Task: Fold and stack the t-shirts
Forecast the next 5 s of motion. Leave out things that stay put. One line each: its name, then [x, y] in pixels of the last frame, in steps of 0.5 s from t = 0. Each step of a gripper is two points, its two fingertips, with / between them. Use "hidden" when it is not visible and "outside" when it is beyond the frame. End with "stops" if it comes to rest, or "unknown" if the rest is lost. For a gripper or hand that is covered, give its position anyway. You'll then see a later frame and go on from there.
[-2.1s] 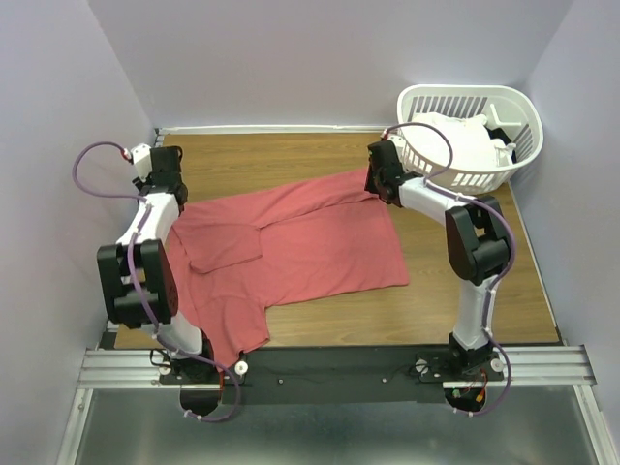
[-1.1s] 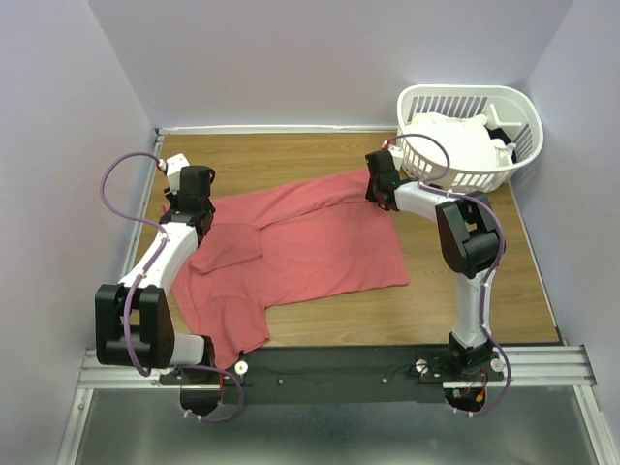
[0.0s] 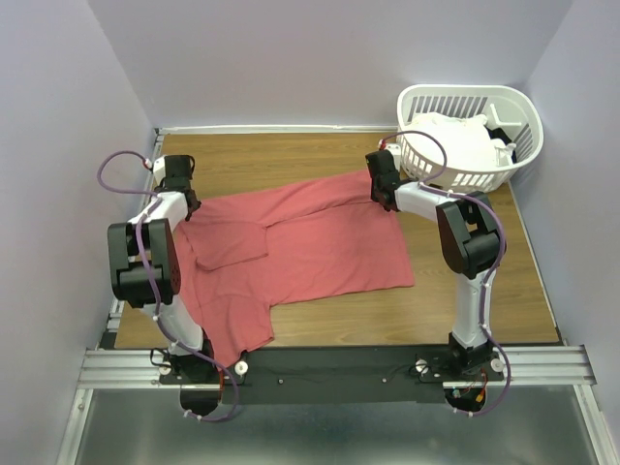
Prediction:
red t-shirt: [284, 251] [284, 251] [283, 252] [283, 252] [284, 249] [284, 243] [282, 238] stops
robot's left gripper: [179, 213]/[186, 209] [181, 216]/[185, 214] [179, 216]/[184, 214] [179, 217]/[184, 214] [178, 217]/[184, 214] [178, 205]/[184, 202] [172, 185]/[184, 178] [181, 226]/[199, 216] [185, 244]/[208, 228] [193, 245]/[214, 231] [197, 249]/[218, 236]
robot's right gripper: [382, 193]/[386, 193] [385, 195]/[385, 195] [388, 196]/[391, 196] [369, 170]/[373, 170] [369, 178]/[371, 178] [369, 168]/[373, 169] [362, 152]/[373, 152] [302, 197]/[310, 197] [265, 233]/[272, 236] [264, 236]/[269, 238] [264, 235]/[265, 235]

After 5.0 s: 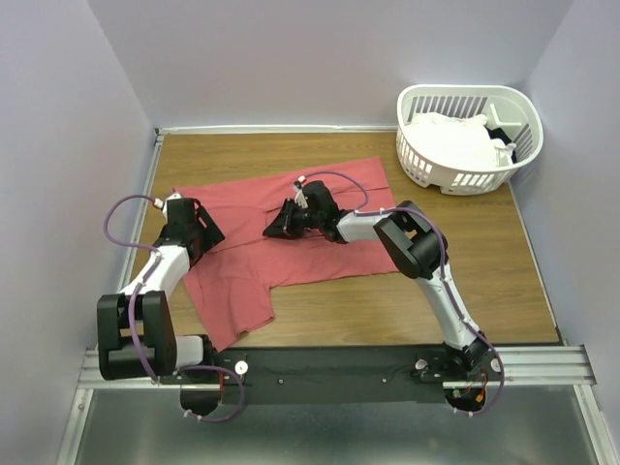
red t-shirt: [282, 237] [282, 237] [282, 237] [282, 237] [282, 237] [282, 237] [282, 237] [282, 236] [281, 227] [281, 219] [281, 219]
robot's left gripper: [197, 249]/[218, 236] [199, 246]/[219, 233] [208, 242]/[214, 238] [210, 254]/[215, 251] [205, 251]/[210, 248] [205, 257]/[211, 253] [198, 238]/[204, 233] [203, 218]/[210, 214] [205, 197]/[212, 192] [185, 182]/[201, 172] [178, 257]/[194, 246]
robot's right gripper: [264, 235]/[265, 235] [265, 235]/[265, 235] [266, 235]/[266, 235] [266, 232]/[266, 232] [269, 233]/[269, 233] [271, 229]/[271, 229] [287, 225]/[294, 226] [355, 181]/[361, 182] [360, 171]/[365, 172] [356, 164]/[368, 165] [357, 203]/[371, 203]

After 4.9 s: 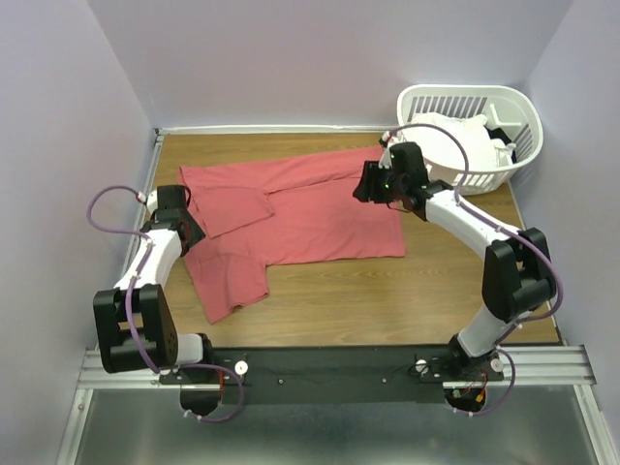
red t-shirt: [281, 219] [281, 219] [279, 220] [277, 220] [277, 220] [278, 222] [278, 222] [277, 214] [277, 209] stops
robot's left gripper: [178, 250]/[194, 239] [182, 264]/[194, 256] [179, 264]/[188, 258] [183, 258]/[184, 258] [184, 257]/[184, 257] [184, 257]/[184, 257] [184, 260]/[184, 260] [178, 237]/[178, 237] [182, 231]/[182, 231] [182, 223]/[182, 223] [183, 222]/[183, 222]
robot's right gripper: [354, 194]/[368, 194] [367, 222]/[381, 222] [371, 223]/[385, 223] [387, 239]/[403, 240] [390, 254]/[405, 256] [393, 254]/[400, 256] [403, 262]/[403, 262] [403, 234]/[403, 234] [401, 222]/[401, 222] [401, 212]/[401, 212] [400, 212]/[400, 212]

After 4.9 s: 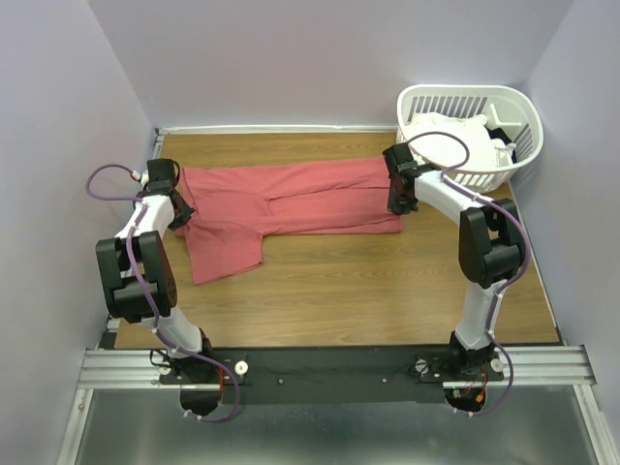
red t-shirt: [277, 206] [278, 205] [278, 205] [278, 205] [278, 205] [278, 205] [280, 204] [287, 198] stops
robot's left gripper: [183, 222]/[183, 222] [183, 220]/[183, 220] [184, 221]/[184, 221] [177, 222]/[188, 214] [185, 244]/[206, 232] [212, 263]/[226, 256] [220, 257]/[220, 257] [219, 196]/[219, 196] [220, 173]/[220, 173] [216, 171]/[216, 171] [204, 172]/[222, 164]
robot's right gripper: [400, 213]/[400, 213] [399, 206]/[399, 206] [396, 207]/[396, 207] [391, 204]/[402, 205] [380, 200]/[397, 202] [385, 211]/[409, 214] [386, 215]/[411, 216] [385, 218]/[409, 219] [377, 223]/[397, 223] [362, 210]/[374, 210] [360, 210]/[373, 210]

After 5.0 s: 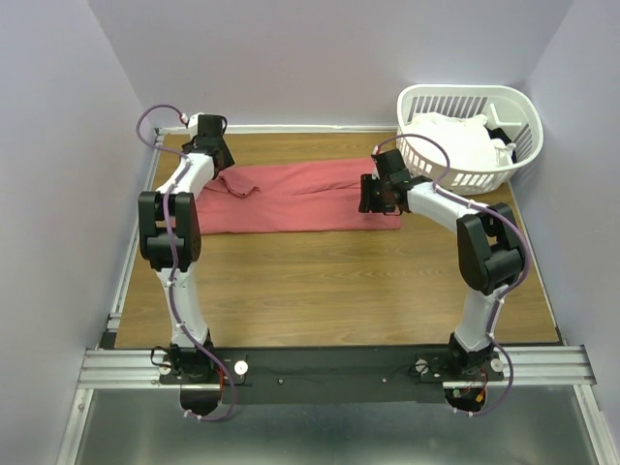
red t-shirt: [289, 197] [289, 197] [291, 197] [301, 221] [304, 229] stops
robot's left gripper: [204, 172]/[222, 164] [180, 209]/[185, 205] [185, 226]/[189, 223] [195, 254]/[198, 251] [200, 227]/[215, 216] [213, 225]/[227, 216] [212, 225]/[226, 216] [211, 226]/[226, 217] [214, 227]/[228, 219] [229, 213]/[235, 209] [230, 223]/[239, 217]
robot's right gripper: [360, 210]/[373, 210] [361, 208]/[370, 208] [372, 214]/[380, 215] [400, 248]/[410, 251] [337, 215]/[349, 212] [269, 220]/[276, 212] [255, 231]/[261, 221] [258, 228]/[263, 221] [263, 215]/[263, 215] [263, 207]/[263, 207] [261, 208]/[261, 208]

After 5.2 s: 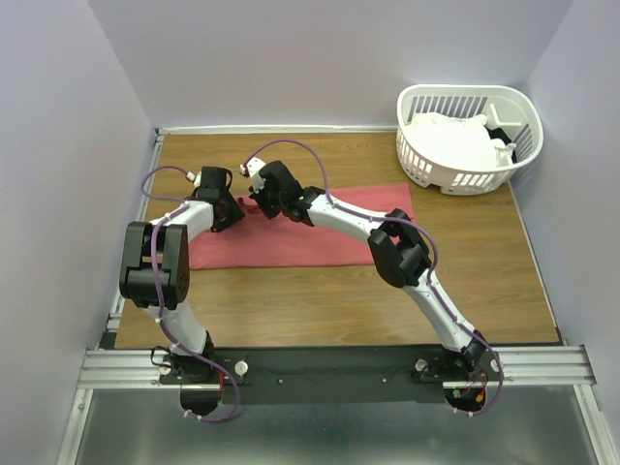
robot's left gripper: [230, 223]/[240, 217] [235, 220]/[240, 217] [234, 218]/[234, 218] [209, 221]/[209, 221] [210, 225]/[210, 225] [210, 242]/[210, 242] [197, 238]/[210, 230] [210, 234]/[214, 232] [214, 238]/[218, 236] [213, 236]/[218, 233] [214, 225]/[219, 222]
robot's right gripper: [260, 207]/[260, 207] [259, 207]/[259, 207] [262, 213]/[262, 213] [265, 215]/[265, 215] [268, 225]/[268, 225] [266, 234]/[266, 233] [279, 251]/[285, 244] [293, 232]/[296, 230] [255, 228]/[257, 228] [278, 223]/[280, 223] [259, 230]/[260, 230]

